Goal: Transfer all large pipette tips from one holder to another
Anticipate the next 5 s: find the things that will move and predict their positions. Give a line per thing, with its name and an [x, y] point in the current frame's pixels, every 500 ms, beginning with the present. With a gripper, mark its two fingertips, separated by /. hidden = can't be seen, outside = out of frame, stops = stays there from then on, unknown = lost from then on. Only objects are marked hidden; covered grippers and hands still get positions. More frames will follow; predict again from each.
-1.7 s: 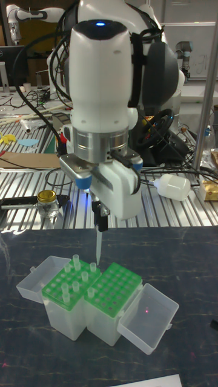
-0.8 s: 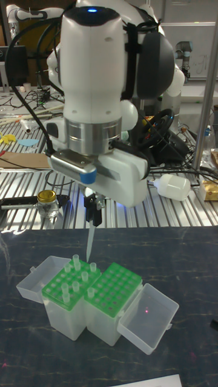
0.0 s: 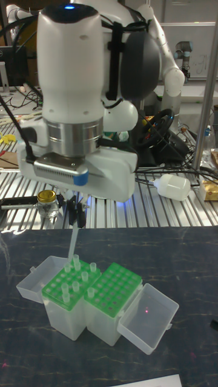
large translucent pipette tip: [73, 243] [63, 250] [59, 254] [59, 255] [58, 255] [58, 256] [58, 258] [58, 260] [59, 269] [60, 281] [61, 291]
robot gripper: [72, 224]/[81, 227] [60, 233]/[69, 235] [56, 237]/[65, 238] [56, 238]/[65, 239] [54, 237]/[63, 239] [53, 238]/[63, 240] [53, 241]/[62, 242] [53, 243]/[62, 244] [51, 244]/[67, 246] [47, 244]/[74, 247] [44, 245]/[80, 248]

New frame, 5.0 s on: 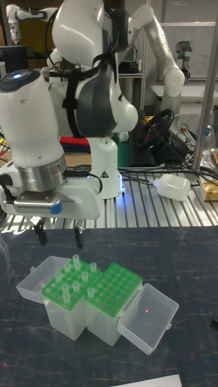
robot gripper: [44, 245]/[80, 248] [46, 243]/[84, 248] [49, 241]/[87, 248] [57, 240]/[90, 253] [66, 238]/[94, 257] [75, 238]/[96, 262] [81, 243]/[94, 272] [88, 249]/[92, 282] [91, 257]/[89, 290] [95, 265]/[86, 298] [98, 271]/[85, 305]

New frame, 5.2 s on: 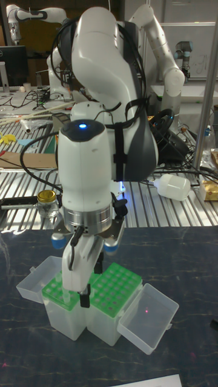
large translucent pipette tip: [92, 307] [92, 307] [92, 307] [92, 307] [92, 307] [92, 307] [93, 307] [93, 306] [93, 306] [93, 301] [94, 289]
robot gripper: [98, 273]/[85, 307] [99, 276]/[86, 310] [99, 281]/[86, 315] [98, 283]/[87, 314] [98, 285]/[88, 312] [97, 287]/[88, 309] [96, 289]/[89, 307] [95, 291]/[90, 305] [94, 292]/[90, 303] [94, 287]/[91, 295] [94, 271]/[93, 279]

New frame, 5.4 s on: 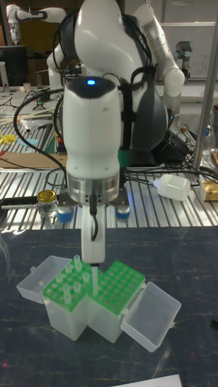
large translucent pipette tip: [95, 279] [95, 267] [94, 256] [91, 248] [85, 246] [79, 244] [65, 246] [51, 252] [43, 259] [45, 262] [45, 263]
robot gripper: [94, 258]/[95, 266] [93, 246]/[95, 252] [92, 233]/[96, 238] [88, 225]/[94, 229] [81, 223]/[88, 227] [74, 221]/[82, 224] [58, 225]/[68, 227] [43, 233]/[54, 233] [35, 240]/[46, 240] [36, 243]/[47, 242] [36, 244]/[47, 244]

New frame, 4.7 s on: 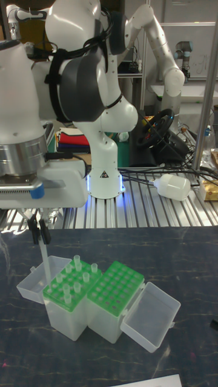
large translucent pipette tip: [46, 263] [44, 263] [43, 263] [43, 264] [44, 265] [45, 267] [45, 270] [47, 277] [51, 293] [53, 303] [53, 303]
robot gripper: [36, 244]/[47, 244] [35, 244]/[46, 244] [34, 245]/[45, 245] [34, 245]/[45, 245] [35, 246]/[46, 246] [35, 248]/[49, 249] [35, 252]/[54, 253] [33, 253]/[58, 255] [28, 253]/[64, 255] [31, 247]/[73, 249] [44, 233]/[85, 236]

